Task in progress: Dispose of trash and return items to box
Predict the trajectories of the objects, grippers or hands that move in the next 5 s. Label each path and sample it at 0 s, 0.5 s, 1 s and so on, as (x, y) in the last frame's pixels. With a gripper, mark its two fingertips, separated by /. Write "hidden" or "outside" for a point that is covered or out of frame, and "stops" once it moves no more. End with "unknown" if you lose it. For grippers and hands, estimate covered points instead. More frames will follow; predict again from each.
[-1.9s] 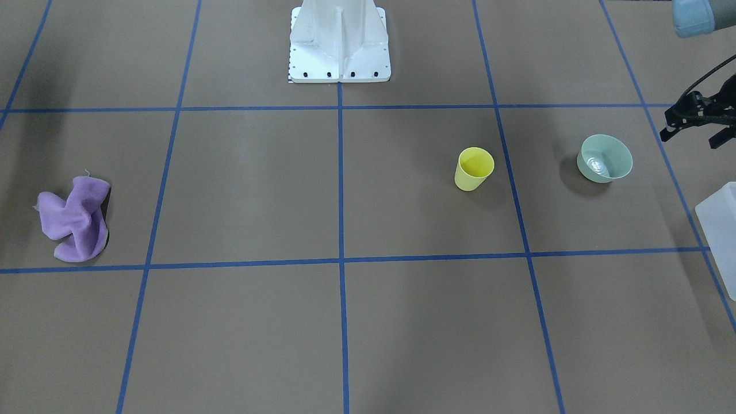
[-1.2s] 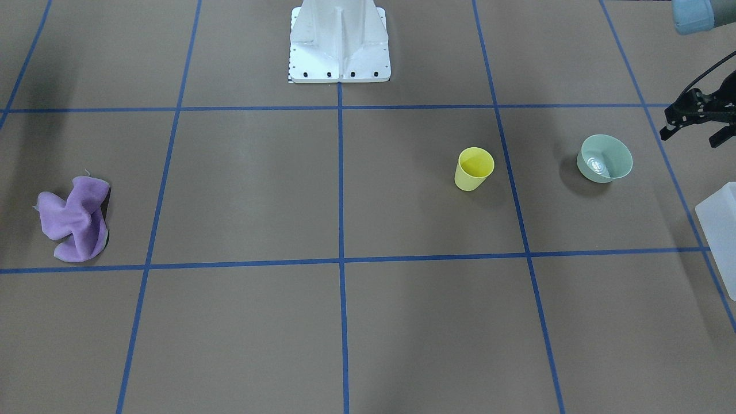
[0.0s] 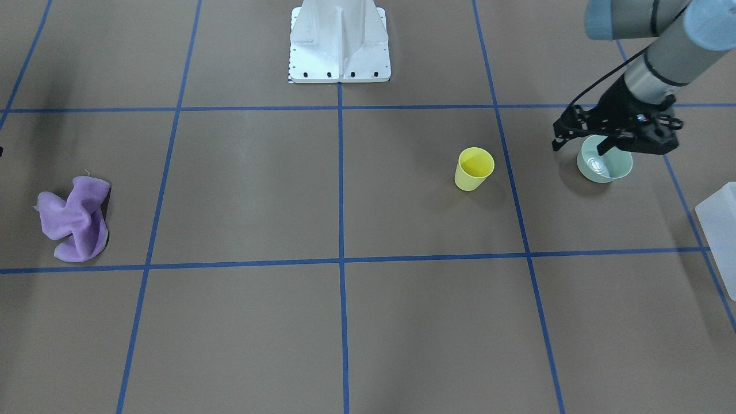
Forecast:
yellow cup: (474, 168) (474, 168) (473, 167) (472, 166) (510, 167) (606, 172) (701, 177) hidden hidden hidden hidden
robot's left gripper: (572, 154)/(532, 150) (526, 160)/(488, 158) (505, 161)/(477, 160) (487, 161)/(486, 161) (495, 155)/(494, 155) (591, 169)/(590, 169) (728, 172)/(727, 172) outside outside outside outside
robot's right gripper: (1, 143)/outside (13, 145)/outside (16, 148)/outside (28, 158)/outside (54, 177)/(6, 186) (80, 192)/(34, 200) (91, 194)/(46, 202) (100, 196)/(57, 201) (93, 201)/(78, 204) (57, 200)/(55, 200) outside

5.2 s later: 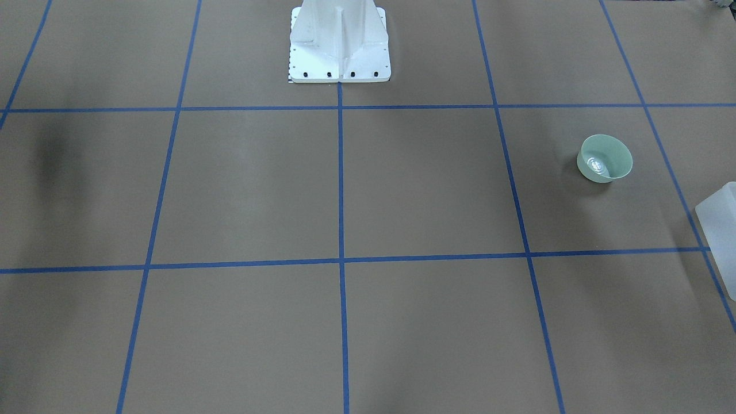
robot's left gripper: outside outside outside outside outside (730, 169)/(693, 174) (670, 160)/(634, 164) (658, 168)/(625, 170) (642, 165)/(610, 164) (619, 163)/(612, 162) (625, 152)/(624, 152)

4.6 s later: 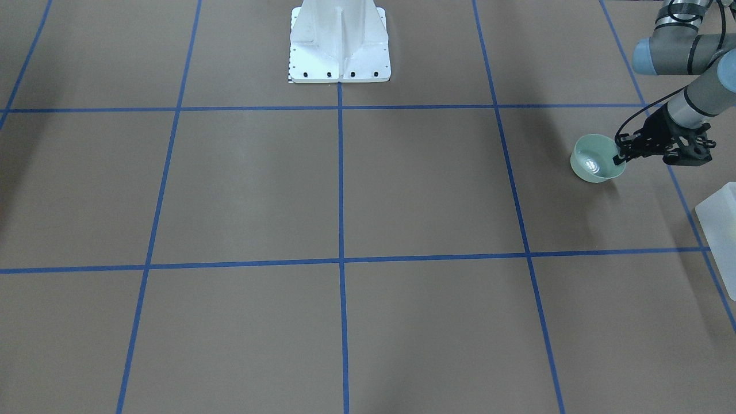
robot's left gripper: (616, 162)/(612, 161) (633, 152)/(632, 152) outside outside outside outside outside outside outside outside/(721, 172) outside/(710, 149)

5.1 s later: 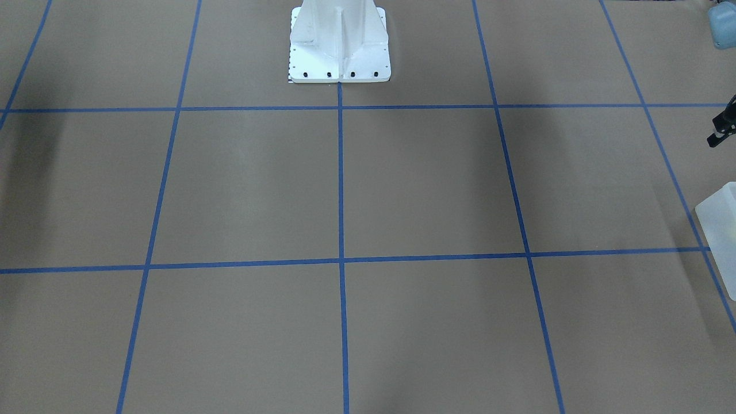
robot's left gripper: outside/(710, 145) outside/(710, 140) outside/(710, 136) outside/(709, 136) outside/(709, 136) outside/(708, 137) outside/(708, 136) outside/(706, 123) outside/(707, 119) outside/(709, 123) outside/(707, 127)

